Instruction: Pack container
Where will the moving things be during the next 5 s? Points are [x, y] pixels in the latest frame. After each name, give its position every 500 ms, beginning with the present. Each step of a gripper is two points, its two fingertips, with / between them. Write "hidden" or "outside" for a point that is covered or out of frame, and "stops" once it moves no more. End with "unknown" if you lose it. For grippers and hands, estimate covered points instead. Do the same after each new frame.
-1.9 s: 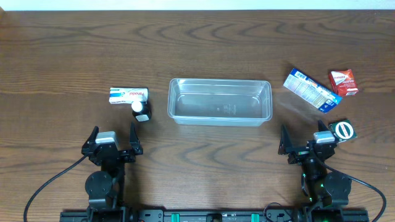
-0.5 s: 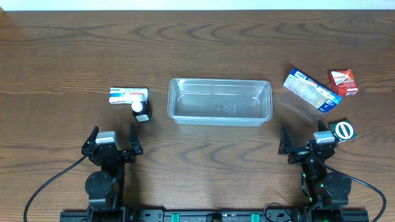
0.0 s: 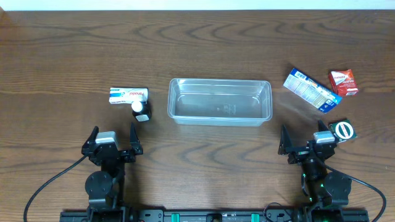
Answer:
blue Kool Fever box: [312, 91] [312, 91] [312, 91] [312, 91] [312, 91] [312, 90] [313, 87] [318, 71] [278, 65] [242, 80] [236, 91]
robot's right gripper: [284, 126]/[317, 122] [289, 122]/[323, 120] [315, 97]/[357, 99] [314, 51]/[351, 48] [309, 68]/[341, 63] [303, 85]/[321, 83] [311, 84]/[313, 84] [321, 65]/[321, 65] [271, 57]/[271, 57] [238, 83]/[238, 83] [232, 88]/[232, 88]

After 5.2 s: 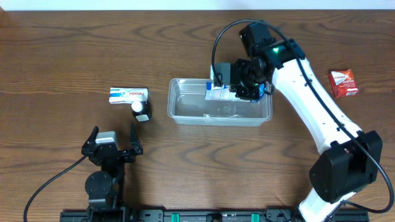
blue Kool Fever box: [235, 92] [236, 99] [235, 102] [235, 101] stops
robot's right gripper: [232, 90]/[232, 90] [231, 99]/[231, 99] [231, 101]/[231, 101] [230, 99]/[230, 99] [232, 98]/[232, 98] [233, 98]/[233, 98] [234, 102]/[234, 96] [233, 101]/[235, 93] [226, 102]/[232, 86] [225, 78]/[225, 78] [231, 82]/[231, 82]

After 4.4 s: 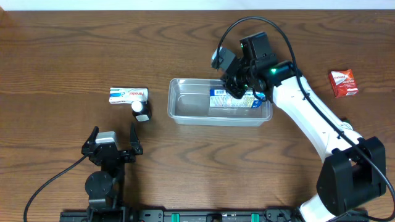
blue Kool Fever box: [237, 99] [237, 99] [237, 99] [237, 102] [237, 105] [237, 108] [237, 109] [237, 109] [235, 106] stops
robot's right gripper: [223, 79]/[223, 79] [230, 80]/[230, 80] [233, 87]/[233, 87] [236, 95]/[236, 95] [234, 95]/[234, 95] [236, 104]/[236, 104] [236, 109]/[236, 109] [237, 115]/[237, 115] [236, 113]/[236, 113] [221, 69]/[246, 56] [287, 32]/[323, 27]

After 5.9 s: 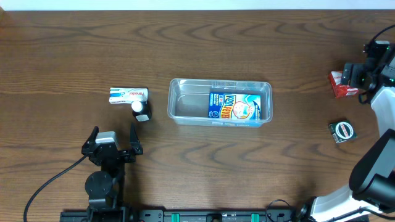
red Panadol box: [343, 83] [341, 83] [341, 82] [321, 62] [279, 55] [222, 86] [198, 98] [198, 99] [194, 102] [194, 107] hidden
robot's right gripper: [347, 70]/[379, 73] [330, 86]/[358, 85] [337, 84]/[351, 85] [323, 66]/[335, 69] [256, 56]/[263, 58] [202, 95]/[214, 93] [193, 96]/[210, 95] [191, 102]/[206, 103] [187, 105]/[204, 107] [186, 104]/[205, 106] [181, 107]/[198, 104]

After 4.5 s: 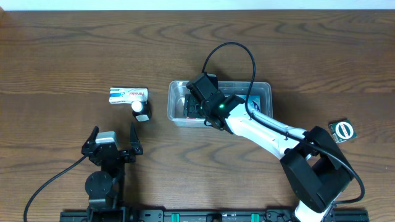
robot's right gripper: [186, 104]/[205, 106] [181, 107]/[198, 104] [183, 107]/[183, 107] [181, 108]/[181, 108] [192, 109]/[192, 109] [184, 102]/[184, 102] [209, 74]/[235, 63] [270, 72]/[301, 78] [308, 88]/[337, 106] [323, 113]/[345, 135] [333, 116]/[350, 141]

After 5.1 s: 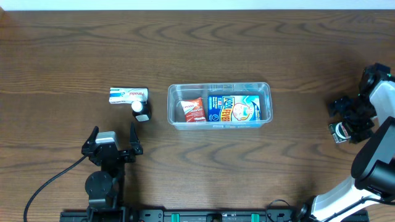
small dark green box with white ring: [343, 131] [343, 131] [343, 131] [343, 131] [337, 125] [327, 100] [297, 54] [215, 72] [199, 93] [198, 100] [197, 106]
robot's right gripper: [333, 118]/[350, 142] [334, 122]/[351, 146] [340, 122]/[353, 139] [336, 124]/[350, 141] [336, 123]/[347, 136] [315, 95]/[326, 106] [287, 47]/[298, 48] [198, 79]/[215, 75] [191, 95]/[208, 92] [190, 105]/[206, 101] [190, 108]/[207, 105]

